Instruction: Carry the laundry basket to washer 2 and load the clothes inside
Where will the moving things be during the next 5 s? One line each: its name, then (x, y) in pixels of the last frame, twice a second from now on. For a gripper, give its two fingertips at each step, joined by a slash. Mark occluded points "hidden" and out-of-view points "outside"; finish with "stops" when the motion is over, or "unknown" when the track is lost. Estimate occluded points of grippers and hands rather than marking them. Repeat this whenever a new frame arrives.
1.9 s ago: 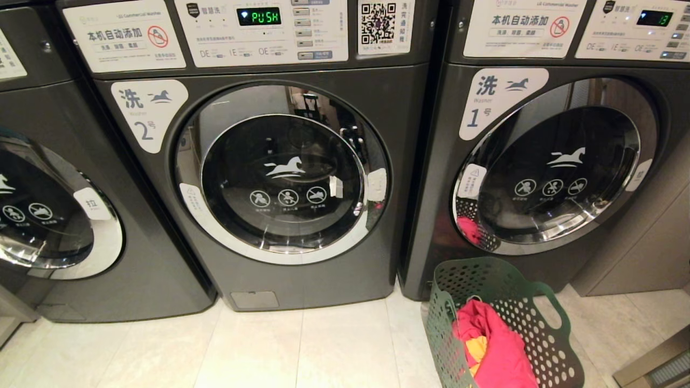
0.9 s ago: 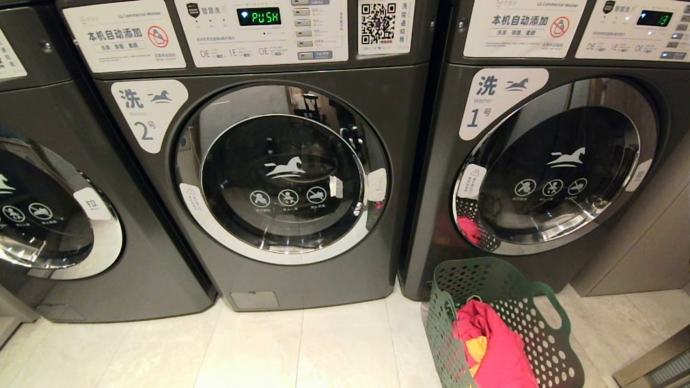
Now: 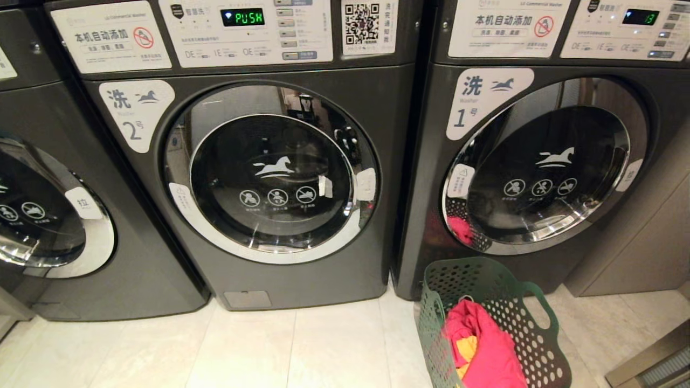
round glass washer door with chrome rim: (271, 172) (232, 172) (189, 180) (139, 189) (88, 198) (73, 212) (65, 218) stops
robot's left gripper: outside outside outside outside outside outside outside outside outside/(34, 357) (70, 283)/(127, 270) (77, 287)/(127, 271)

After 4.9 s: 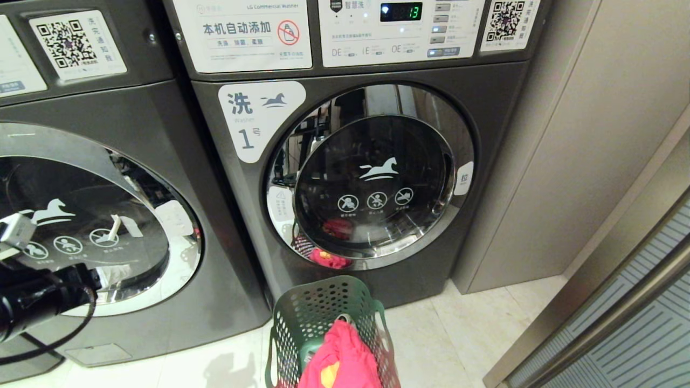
robot's left gripper: (79, 286)/(130, 269) (88, 268)/(127, 264) (111, 258)/(136, 269) (133, 238)/(157, 255) (142, 232)/(165, 249) (148, 229)/(170, 243) (158, 228)/(179, 241) (162, 221)/(184, 230) (166, 221)/(187, 230) (167, 220)/(189, 228) (165, 226)/(187, 233)

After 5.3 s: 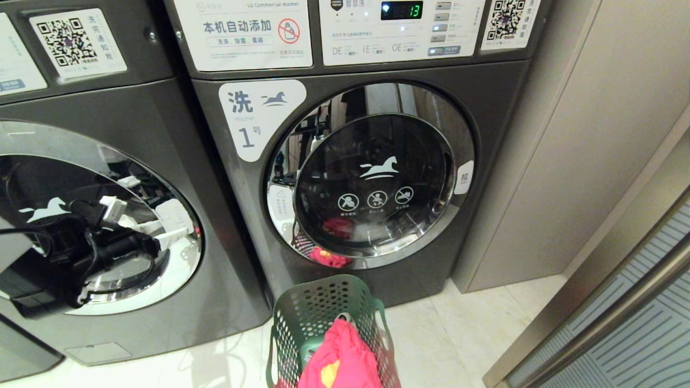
robot's left gripper: (164, 223)/(186, 232) (162, 220)/(185, 228) (163, 222)/(186, 231) (163, 220)/(186, 230) (170, 221)/(192, 231) (163, 227)/(186, 237) (163, 227)/(186, 237) (166, 222)/(188, 232) (172, 221)/(193, 231) (173, 223)/(194, 234) (178, 221)/(198, 231)

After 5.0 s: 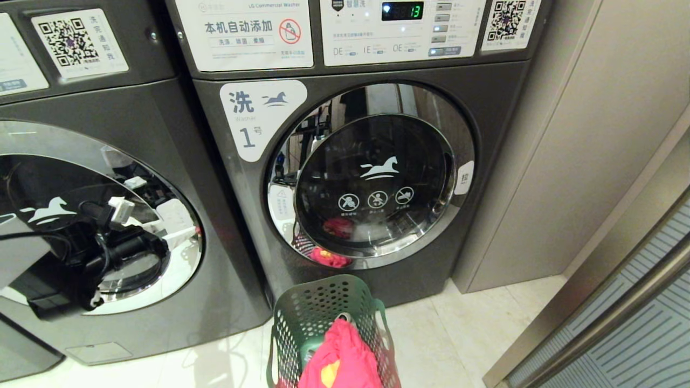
robot's left gripper: (178, 221)/(198, 231) (190, 220)/(208, 231) (192, 217)/(209, 231) (199, 220)/(216, 235) (201, 227)/(217, 241) (205, 235)/(219, 249) (205, 238)/(219, 252) (202, 249)/(211, 266) (200, 246)/(211, 263) (175, 247)/(187, 262) (156, 247)/(170, 261)

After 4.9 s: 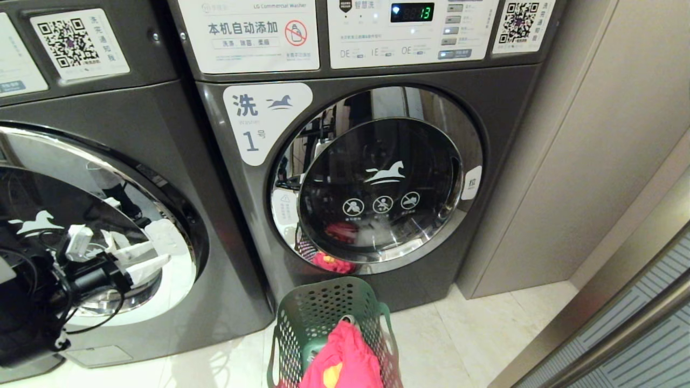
round glass washer door with chrome rim: (54, 227) (52, 228) (45, 242) (31, 280) (11, 315) (8, 325) (4, 336) (2, 343) (2, 343) (2, 343) (0, 364)
robot's left gripper: (158, 247)/(172, 261) (147, 246)/(161, 260) (74, 238)/(98, 251) outside outside outside outside outside outside outside outside

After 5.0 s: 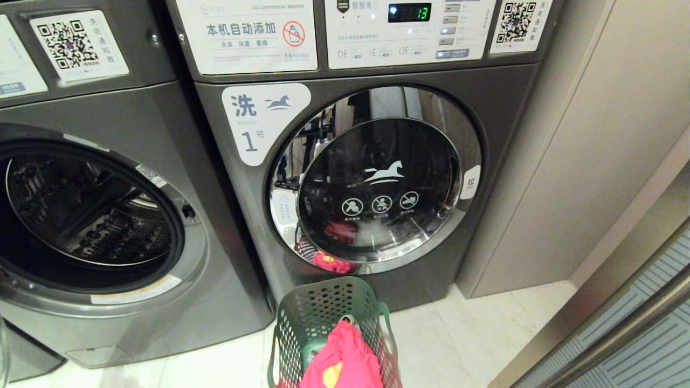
robot's left gripper: outside outside outside outside (50, 255)/(52, 255) (79, 317)/(82, 317) outside outside outside stops

